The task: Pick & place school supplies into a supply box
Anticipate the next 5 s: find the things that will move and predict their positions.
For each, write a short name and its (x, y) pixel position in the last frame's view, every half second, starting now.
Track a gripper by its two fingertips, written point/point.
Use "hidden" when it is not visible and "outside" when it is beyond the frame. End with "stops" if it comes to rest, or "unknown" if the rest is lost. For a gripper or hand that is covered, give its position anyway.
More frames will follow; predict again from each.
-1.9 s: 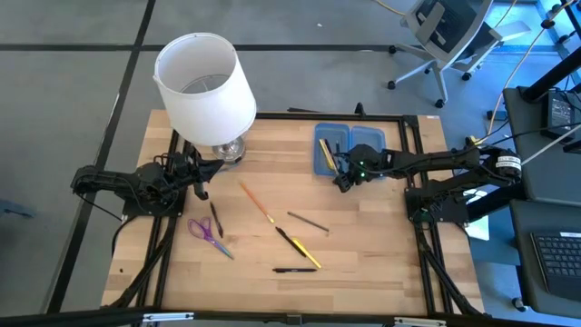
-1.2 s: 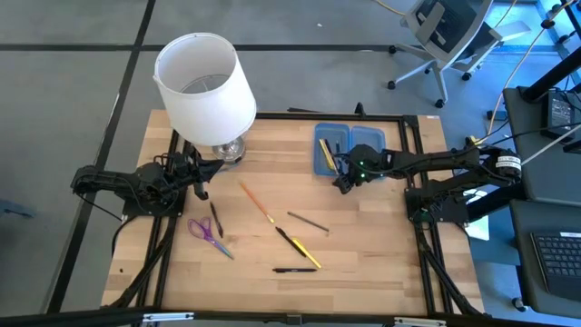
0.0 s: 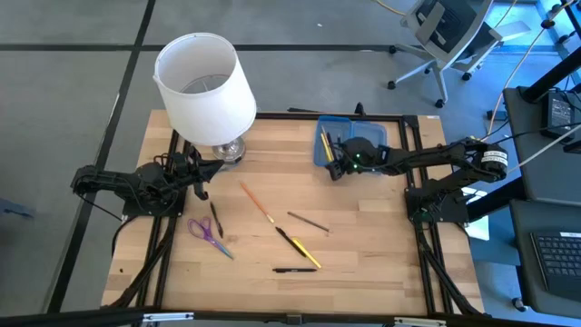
purple scissors: (208, 235) (208, 235) (208, 235) (208, 235) (208, 235) (208, 235) hidden hidden (285, 238) (304, 224) (316, 215)
robot's left gripper: (225, 162)/(225, 162) (228, 173)/(228, 173) (228, 174)/(228, 178) (241, 200)/(238, 207) (218, 224)/(214, 229) (203, 226)/(201, 231) (201, 225)/(199, 229) (214, 240)/(213, 243) (257, 247)/(257, 250) (309, 220)/(309, 224) (317, 219)/(316, 222)
robot's right gripper: (325, 166)/(330, 163) (318, 189)/(321, 183) (318, 190)/(321, 183) (321, 197)/(325, 190) (323, 198)/(327, 191) (324, 198)/(327, 191) (324, 198)/(328, 192) (326, 211)/(327, 204) (321, 217)/(321, 209) stops

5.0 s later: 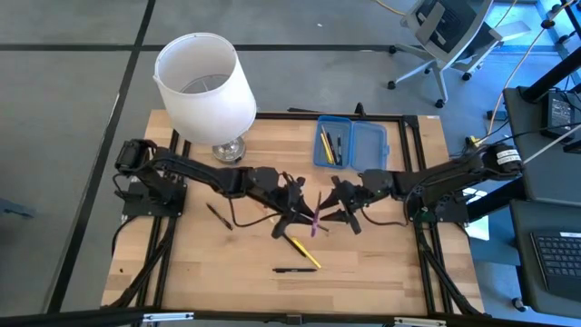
purple scissors: (316, 215) (315, 193) (310, 194) (307, 194) (306, 195) (303, 194) (299, 197) (299, 199) (300, 198) stops
robot's left gripper: (317, 219)/(316, 222) (321, 196)/(319, 199) (318, 196)/(316, 200) (319, 195)/(317, 199) (319, 194)/(318, 198) (318, 193)/(316, 197) (317, 198)/(315, 202) (317, 200)/(314, 204) (318, 197)/(316, 201) (320, 195)/(318, 199) (321, 192)/(319, 198)
robot's right gripper: (319, 218)/(316, 208) (328, 210)/(328, 199) (328, 206)/(327, 196) (327, 201)/(326, 195) (325, 206)/(322, 199) (326, 213)/(321, 207) (328, 211)/(324, 208) (327, 210)/(326, 209) (328, 212)/(324, 208) (327, 209)/(323, 205) (326, 207)/(324, 205)

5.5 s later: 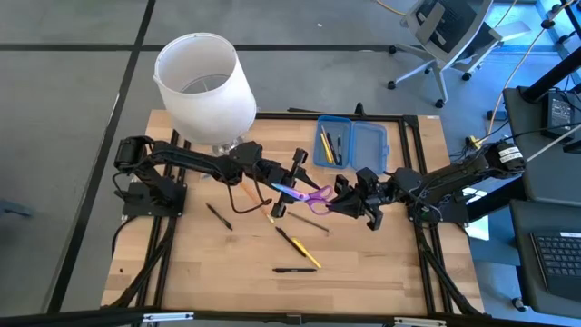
purple scissors: (306, 197) (323, 167) (340, 138) (340, 137) (336, 145) (333, 149) stops
robot's left gripper: (322, 191)/(319, 200) (316, 205)/(313, 212) (301, 214)/(299, 220) (301, 213)/(300, 219) (301, 213)/(300, 219) (300, 214)/(299, 220) (285, 217)/(284, 222) (272, 219)/(272, 224) (269, 214)/(267, 220) (275, 213)/(273, 219) (249, 221)/(246, 226)
robot's right gripper: (328, 207)/(326, 205) (339, 192)/(338, 190) (360, 147)/(362, 145) (353, 150)/(355, 149) (346, 159)/(348, 158) (341, 162)/(344, 161) (340, 164)/(346, 161) (342, 150)/(348, 147) (339, 156)/(344, 152) (337, 165)/(341, 161) (338, 167)/(342, 163)

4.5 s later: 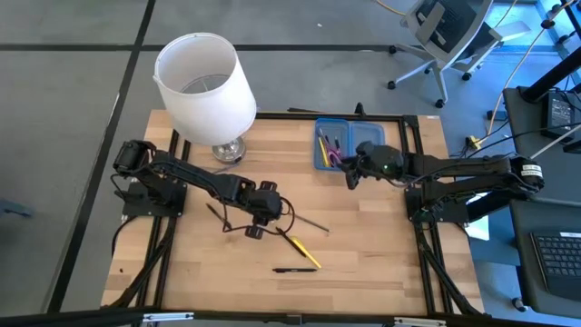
dark brown pen: (219, 216) hidden hidden hidden hidden hidden hidden (217, 221) hidden (295, 216) (303, 211)
robot's left gripper: (275, 213)/(273, 219) (249, 221)/(246, 226) (232, 221)/(230, 227) (237, 222)/(235, 229) (246, 224)/(243, 236) (226, 219)/(223, 229) (225, 219)/(223, 227) (225, 223)/(224, 225) (237, 229)/(237, 230) (291, 220)/(291, 221) (320, 196)/(320, 197)
robot's right gripper: (337, 165)/(341, 161) (338, 167)/(342, 163) (338, 167)/(342, 163) (338, 167)/(342, 163) (339, 168)/(343, 163) (340, 169)/(344, 164) (340, 169)/(344, 164) (340, 169)/(344, 164) (340, 169)/(344, 164) (330, 180)/(331, 174) (329, 197)/(328, 189)

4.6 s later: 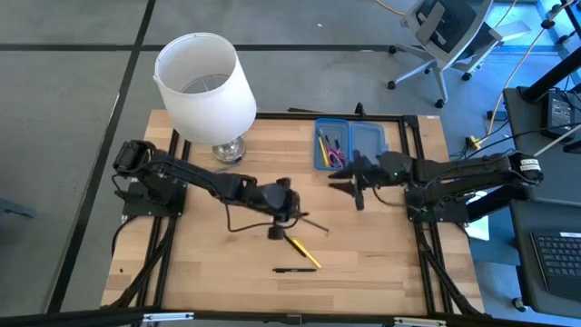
dark brown pen: (295, 216) (305, 209) (315, 202) (321, 198) (322, 197) (322, 198) (321, 198) (324, 181) (330, 161) (331, 153) (330, 151)
robot's left gripper: (301, 214)/(301, 215) (320, 196)/(320, 198) (322, 195)/(322, 197) (322, 195)/(322, 197) (324, 193)/(324, 195) (324, 193)/(324, 194) (321, 190)/(321, 196) (277, 185)/(278, 191) (237, 179)/(240, 183) (216, 183)/(219, 187) (210, 176)/(213, 180)
robot's right gripper: (328, 185)/(328, 178) (329, 198)/(328, 190) (329, 195)/(327, 185) (330, 199)/(327, 182) (323, 201)/(319, 184) (321, 197)/(319, 189) (320, 194)/(320, 191) (318, 171)/(319, 169) (329, 145)/(330, 144) (329, 133)/(330, 132) (320, 138)/(322, 137)

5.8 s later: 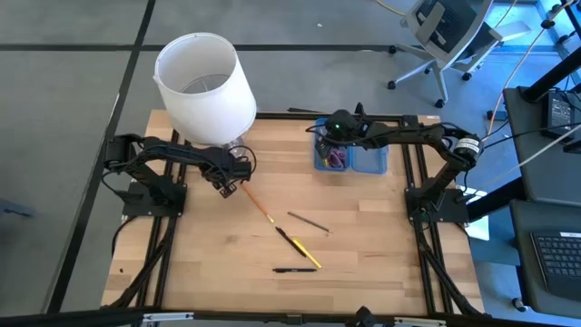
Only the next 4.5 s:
robot's left gripper: (210, 171)/(216, 178) (215, 188)/(221, 196) (209, 171)/(216, 179) (196, 169)/(204, 175) (198, 178)/(206, 184) (208, 188)/(216, 194) (220, 190)/(229, 194) (221, 183)/(231, 183) (214, 187)/(222, 185) (219, 182)/(227, 180)
robot's right gripper: (322, 141)/(326, 138) (327, 146)/(331, 143) (328, 148)/(332, 145) (327, 149)/(331, 146) (326, 151)/(330, 148) (327, 152)/(331, 148) (328, 152)/(332, 149) (326, 156)/(330, 152) stops

